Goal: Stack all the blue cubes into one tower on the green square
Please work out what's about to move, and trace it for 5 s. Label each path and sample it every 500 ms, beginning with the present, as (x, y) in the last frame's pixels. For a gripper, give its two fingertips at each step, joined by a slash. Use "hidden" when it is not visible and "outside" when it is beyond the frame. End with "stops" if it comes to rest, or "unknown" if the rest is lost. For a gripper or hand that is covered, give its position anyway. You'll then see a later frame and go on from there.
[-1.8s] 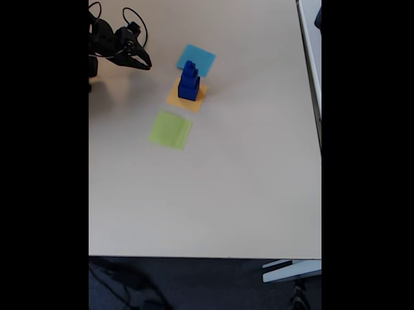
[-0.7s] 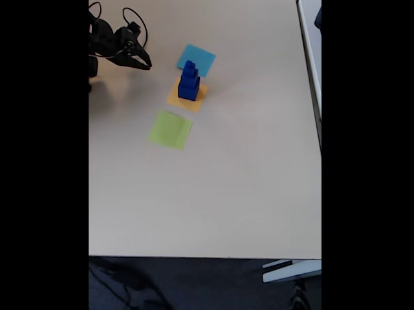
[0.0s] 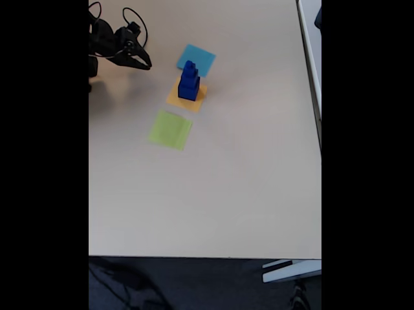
gripper: (148, 71)/(148, 71) (148, 71)/(148, 71) (148, 71)/(148, 71) (148, 71)/(148, 71) (148, 71)/(148, 71) (148, 71)/(148, 71) (146, 69)/(146, 69) (162, 62)/(162, 62) (171, 45)/(171, 45) (173, 38)/(173, 38) (175, 37)/(175, 38)

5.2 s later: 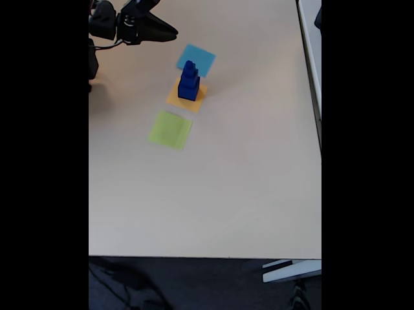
gripper: (179, 36)/(179, 37) (185, 44)/(185, 47) (192, 46)/(192, 52) (192, 49)/(192, 54) (190, 54)/(189, 63) (190, 62)/(189, 70) (192, 63)/(191, 71) (193, 63)/(192, 70) (192, 64)/(192, 70) (192, 64)/(191, 69) (192, 65)/(192, 66)

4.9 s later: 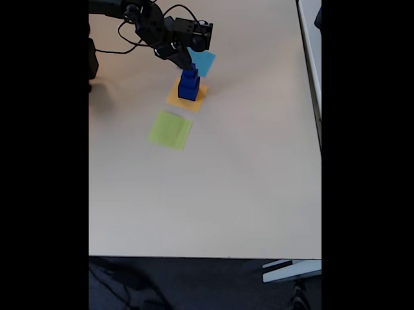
gripper: (192, 65)/(192, 68) (193, 61)/(193, 62) (203, 39)/(203, 41) (204, 37)/(204, 38) (203, 46)/(203, 48) (203, 50)/(203, 51) (199, 57)/(199, 59) (200, 58)/(199, 61) (204, 53)/(203, 59) (214, 32)/(214, 40) (215, 40)/(215, 52)

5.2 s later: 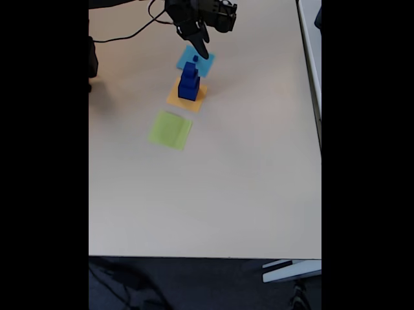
small blue cube: (190, 68) (190, 68) (190, 68) (190, 68) (190, 68) (189, 68) (189, 67) (192, 67) (195, 67) (195, 71) (191, 82)
gripper: (209, 45)/(209, 57) (200, 53)/(198, 66) (198, 57)/(197, 71) (195, 60)/(193, 74) (192, 62)/(190, 76) (190, 64)/(190, 73) (189, 65)/(188, 70) (187, 64)/(187, 69) (194, 59)/(194, 64) (196, 66)/(195, 71) (193, 75)/(193, 80)

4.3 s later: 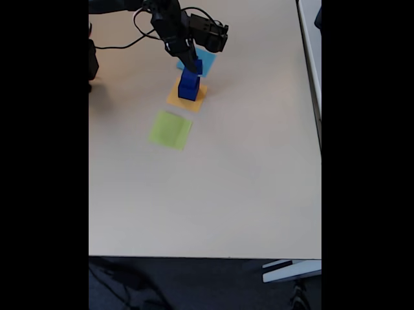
small blue cube: (197, 67) (193, 78) (189, 89) (185, 100) (175, 107) (175, 113) (169, 121) (168, 122) (168, 123) stops
gripper: (197, 64)/(196, 69) (194, 69)/(193, 74) (192, 88)/(191, 93) (185, 97)/(184, 102) (176, 103)/(174, 108) (175, 110)/(174, 114) (171, 117)/(169, 121) (168, 119)/(166, 123) (168, 120)/(167, 124) (169, 120)/(168, 125) (170, 120)/(168, 128)

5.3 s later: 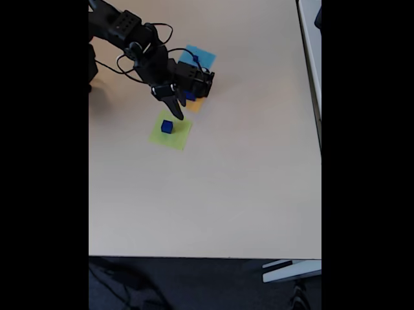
gripper: (186, 108)/(183, 118) (243, 33)/(245, 40) (249, 2)/(252, 16) (219, 25)/(215, 39) (209, 43)/(205, 55) (200, 51)/(197, 62) (202, 52)/(199, 62) (198, 54)/(197, 63) (195, 54)/(196, 60) stops

